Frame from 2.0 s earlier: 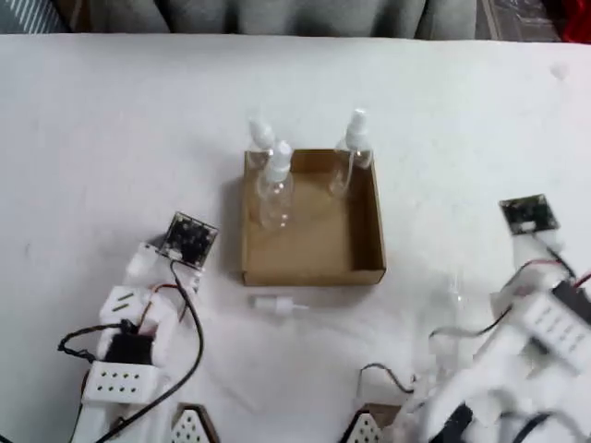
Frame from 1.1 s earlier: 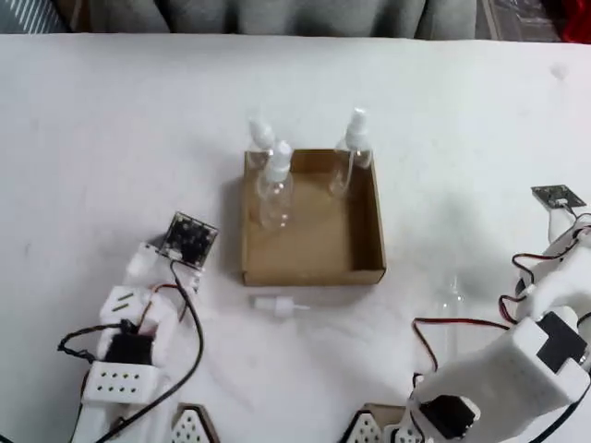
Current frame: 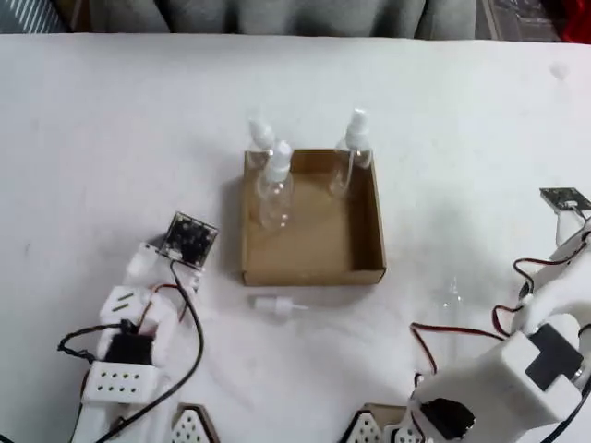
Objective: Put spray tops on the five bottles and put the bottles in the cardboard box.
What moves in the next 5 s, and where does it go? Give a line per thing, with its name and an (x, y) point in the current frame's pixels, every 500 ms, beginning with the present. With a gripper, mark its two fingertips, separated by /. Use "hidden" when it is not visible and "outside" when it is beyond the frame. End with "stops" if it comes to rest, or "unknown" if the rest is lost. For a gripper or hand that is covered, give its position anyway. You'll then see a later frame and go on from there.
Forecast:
clear plastic bottle: hidden hidden hidden hidden hidden hidden hidden (494, 334) (489, 334) (477, 330) (415, 309)
white spray top: (194, 319) (194, 319) (194, 319) (194, 319) (194, 319) (194, 319) (194, 319) (194, 319) (193, 319) (184, 310) (161, 272)
left gripper: (174, 282)/(183, 285) (174, 282)/(183, 285) (174, 282)/(183, 285) (174, 282)/(183, 285) (172, 283)/(181, 286) (163, 287)/(175, 289) (154, 290)/(177, 292) (153, 291)/(198, 291) (168, 305)/(207, 306) (176, 297)/(200, 299) (151, 261)/(175, 259)
right gripper: (523, 297)/(536, 307) (520, 297)/(537, 309) (512, 297)/(535, 312) (501, 298)/(532, 315) (479, 296)/(525, 320) (465, 286)/(523, 316) (468, 289)/(529, 316) (464, 297)/(523, 320) (458, 305)/(508, 321) (446, 303)/(495, 317) (385, 296)/(432, 296)

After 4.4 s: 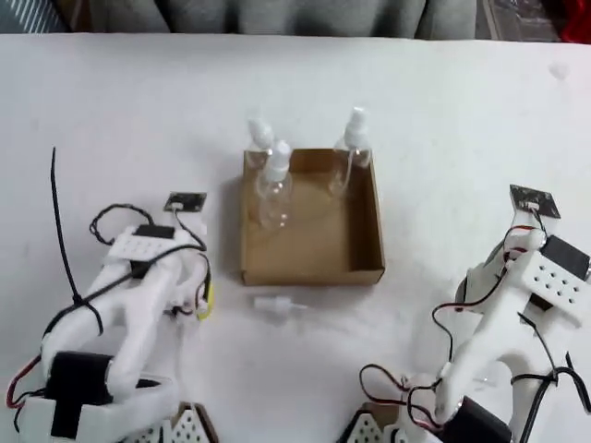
clear plastic bottle: (489, 334) (427, 313) (365, 293) (303, 272) (284, 277) (265, 281) (249, 284) stops
white spray top: (188, 317) (166, 280) (143, 242) (120, 205) (100, 200) (80, 196) (71, 189) (93, 175) (93, 171) (121, 164) (139, 159)
left gripper: (181, 305)/(205, 306) (156, 268)/(180, 267) (132, 232)/(155, 228) (107, 196)/(129, 188) (87, 196)/(110, 182) (68, 197)/(90, 175) (56, 193)/(83, 167) (69, 171)/(117, 153) (65, 162)/(122, 149) (99, 155)/(153, 151) (119, 151)/(168, 148)
right gripper: (458, 305)/(508, 321) (397, 298)/(445, 300) (336, 291)/(382, 279) (275, 284)/(319, 258) (252, 285)/(292, 254) (229, 286)/(266, 250) (211, 286)/(245, 247) (211, 286)/(245, 248) (212, 288)/(245, 250) stops

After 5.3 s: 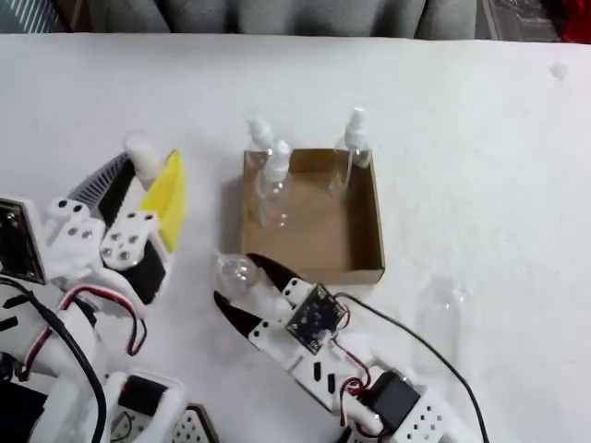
white spray top: (146, 160) (160, 164) (171, 180) (180, 202) (189, 232) (208, 252) (218, 255) (216, 254) (215, 256) (224, 256) (233, 248)
left gripper: (127, 152)/(176, 150) (141, 154)/(188, 154) (153, 169)/(197, 171) (162, 193)/(204, 195) (170, 222)/(212, 221) (188, 240)/(232, 240) (198, 241)/(241, 244) (196, 241)/(239, 244) (196, 243)/(238, 246) (208, 245)/(247, 249) (210, 250)/(272, 277)

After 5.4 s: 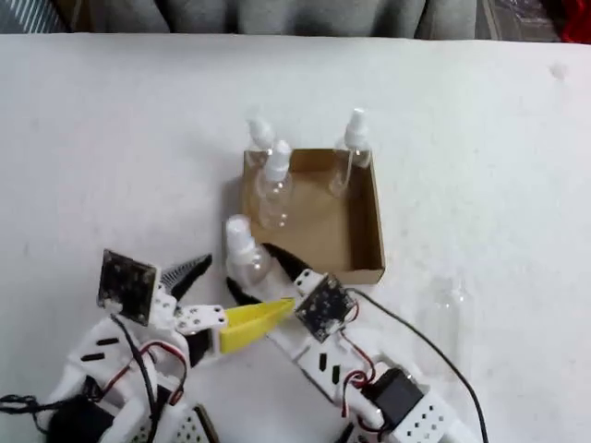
clear plastic bottle: (256, 274) (275, 243) (295, 213) (286, 196) (276, 202) (276, 207) (273, 214) (270, 221) (294, 216) (323, 208) (347, 195)
white spray top: (241, 240) (284, 209) (327, 178) (331, 157) (314, 148) (317, 158) (313, 172) (308, 186) (329, 180) (348, 174) (360, 162)
left gripper: (211, 255)/(294, 302) (189, 250)/(238, 276) (166, 244)/(182, 250) (185, 245)/(192, 249) (223, 265)/(230, 269) (246, 280)/(253, 284) (236, 266)/(244, 270) (226, 252)/(235, 256) (185, 211)/(194, 215) (161, 202)/(169, 205) (152, 201)/(161, 203)
right gripper: (226, 278)/(262, 244) (250, 243)/(299, 217) (273, 209)/(337, 191) (272, 184)/(337, 175) (262, 182)/(316, 175) (262, 189)/(317, 182) (259, 199)/(314, 193) (256, 209)/(312, 203) (278, 203)/(332, 198) (303, 195)/(357, 190) (322, 182)/(374, 180)

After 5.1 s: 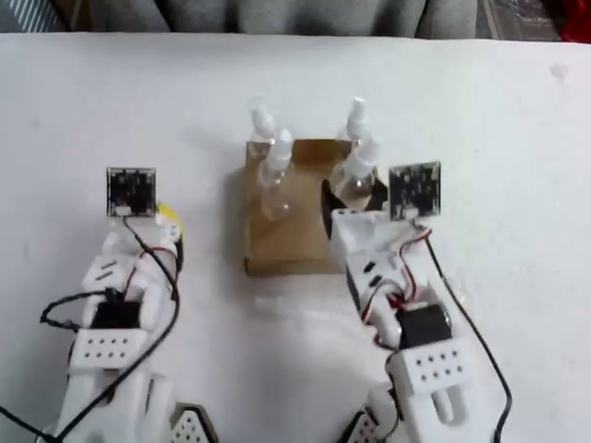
clear plastic bottle: (351, 192) (356, 180) (353, 176) (353, 173) (356, 171) (356, 172) (354, 171) (355, 175) (356, 179) (356, 184) (356, 186)
white spray top: (362, 160) (365, 145) (362, 143) (363, 140) (366, 137) (365, 138) (362, 138) (364, 140) (367, 143) (369, 147) (369, 149)
clear bottle with spray top: (351, 144) (351, 144) (351, 144) (351, 141) (352, 135) (351, 132) (349, 127) (349, 132) (349, 136) stops
left gripper: (151, 201)/(160, 203) (151, 198)/(160, 200) (149, 194)/(158, 195) (147, 190)/(157, 191) stops
right gripper: (325, 179)/(377, 178) (332, 168)/(381, 167) (331, 165)/(380, 164) (332, 162)/(380, 161) (335, 160)/(382, 159) (334, 161)/(382, 159) (332, 161)/(381, 157) (332, 163)/(386, 159) (332, 164)/(390, 160) (327, 167)/(393, 163) (331, 171)/(402, 169)

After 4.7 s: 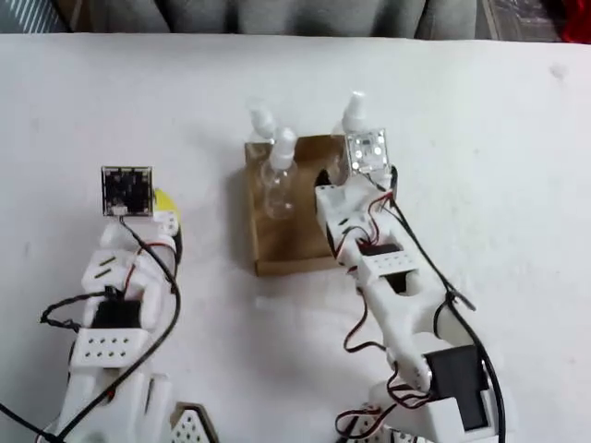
clear plastic bottle: hidden hidden hidden hidden hidden hidden (435, 313) (359, 284) (259, 288) (233, 290) (228, 281)
left gripper: (147, 186)/(156, 188) (149, 190)/(158, 192) (149, 191)/(158, 193) (149, 191)/(159, 193) (150, 192)/(159, 194) (150, 192)/(159, 194) (147, 194)/(156, 196) (132, 200)/(142, 201) (113, 209)/(124, 207) (98, 214)/(108, 212) (98, 215)/(108, 212)
right gripper: (324, 169)/(393, 165) (336, 173)/(408, 171) (353, 209)/(430, 193) (401, 261)/(475, 250) (425, 289)/(487, 293) (423, 297)/(477, 304) (411, 295)/(461, 300) (334, 286)/(382, 275) (228, 299)/(270, 273) (202, 297)/(240, 275) (214, 286)/(253, 264)

